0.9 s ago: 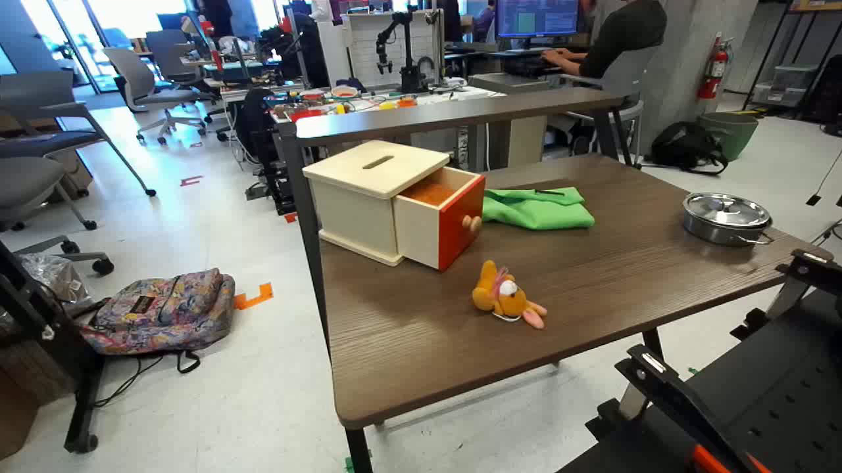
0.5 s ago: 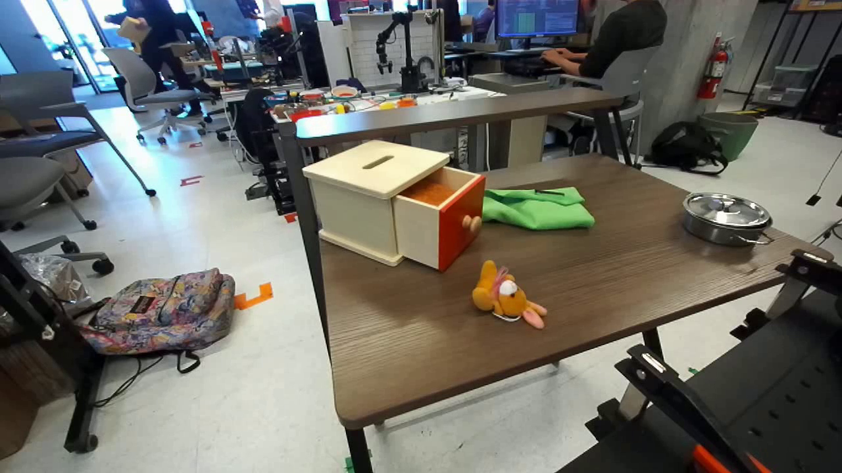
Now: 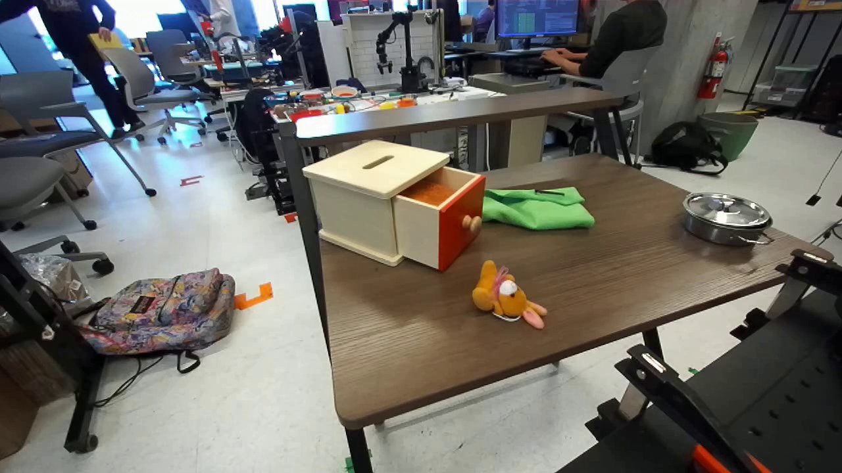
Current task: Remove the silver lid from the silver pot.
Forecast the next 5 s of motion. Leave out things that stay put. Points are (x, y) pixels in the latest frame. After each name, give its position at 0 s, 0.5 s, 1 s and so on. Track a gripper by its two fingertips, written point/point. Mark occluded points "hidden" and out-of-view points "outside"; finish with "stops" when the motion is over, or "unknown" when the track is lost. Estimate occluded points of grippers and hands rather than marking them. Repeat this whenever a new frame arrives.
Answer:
gripper: outside outside outside outside (839, 22)/(828, 29) (784, 131)/(762, 148) (773, 178)/(748, 196) (772, 188)/(747, 205) (759, 200)/(741, 214) (751, 199)/(733, 214) (743, 201)/(727, 214)

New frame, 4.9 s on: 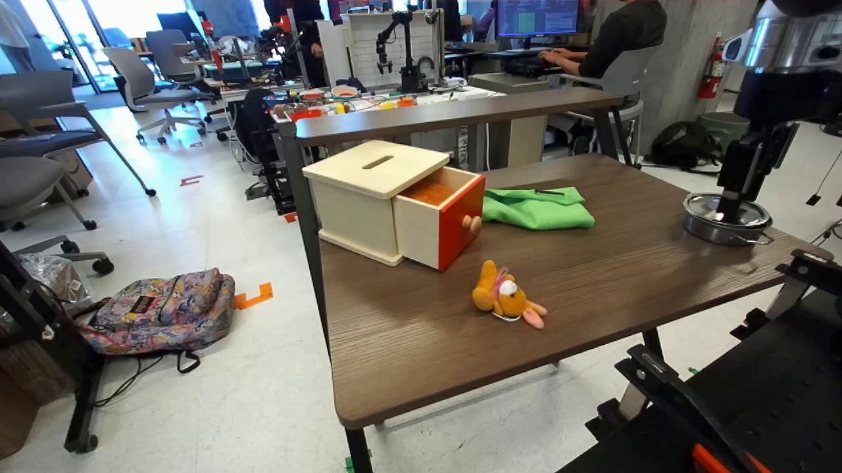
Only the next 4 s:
silver pot lid: (726, 209) (726, 208) (718, 198) (678, 152) (638, 106) (630, 147) (633, 184) (633, 195) (634, 196)
gripper: (745, 200)/(727, 214) (735, 207)/(730, 211) (727, 196)/(722, 200) (690, 135)/(683, 137) (649, 108)/(641, 109) (640, 150)/(632, 151) (639, 184)/(631, 187) (644, 194)/(635, 197) (661, 164)/(631, 172)

